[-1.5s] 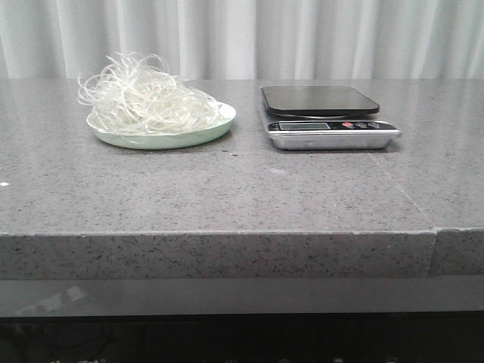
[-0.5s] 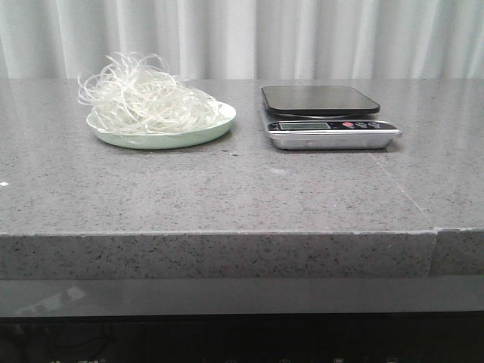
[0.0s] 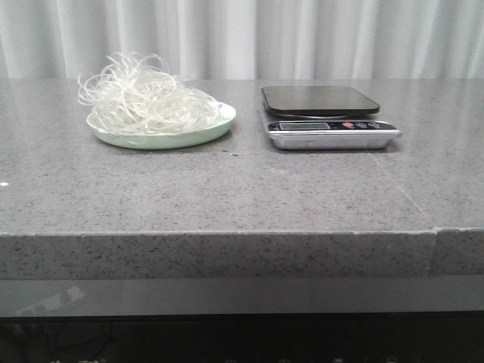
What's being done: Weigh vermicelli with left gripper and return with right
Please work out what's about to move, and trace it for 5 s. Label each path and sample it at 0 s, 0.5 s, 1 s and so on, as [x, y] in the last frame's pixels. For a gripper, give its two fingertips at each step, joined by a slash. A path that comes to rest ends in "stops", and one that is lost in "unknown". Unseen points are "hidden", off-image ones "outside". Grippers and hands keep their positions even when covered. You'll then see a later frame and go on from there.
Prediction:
white vermicelli bundle: [150, 101] [150, 101] [150, 101] [150, 101] [150, 101] [150, 101] [152, 104] [155, 104] [198, 74] [265, 30] [317, 26]
left gripper: outside outside outside outside outside [59, 30]/[115, 33] [98, 73]/[145, 80] [136, 93]/[147, 97] outside outside outside

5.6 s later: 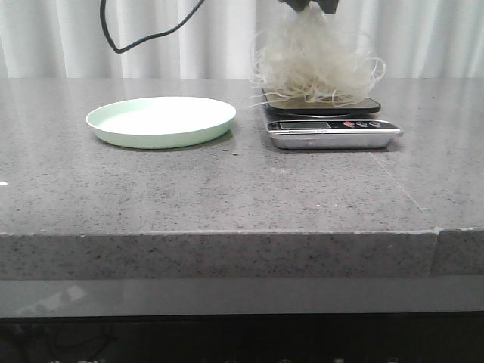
white vermicelli bundle: [316, 65] [311, 73] [311, 73] [311, 73] [311, 73] [311, 73] [311, 73] [311, 74] [305, 69] [283, 37] [243, 4]
right gripper: outside outside outside outside outside outside outside [273, 47]/[310, 44] [283, 59]/[302, 54] outside outside

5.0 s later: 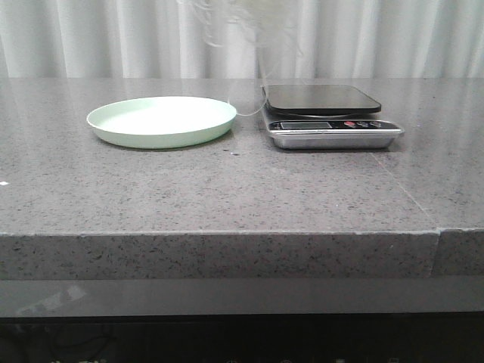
white vermicelli bundle: [248, 2] [164, 41] [160, 93] [157, 97] [153, 100] stops

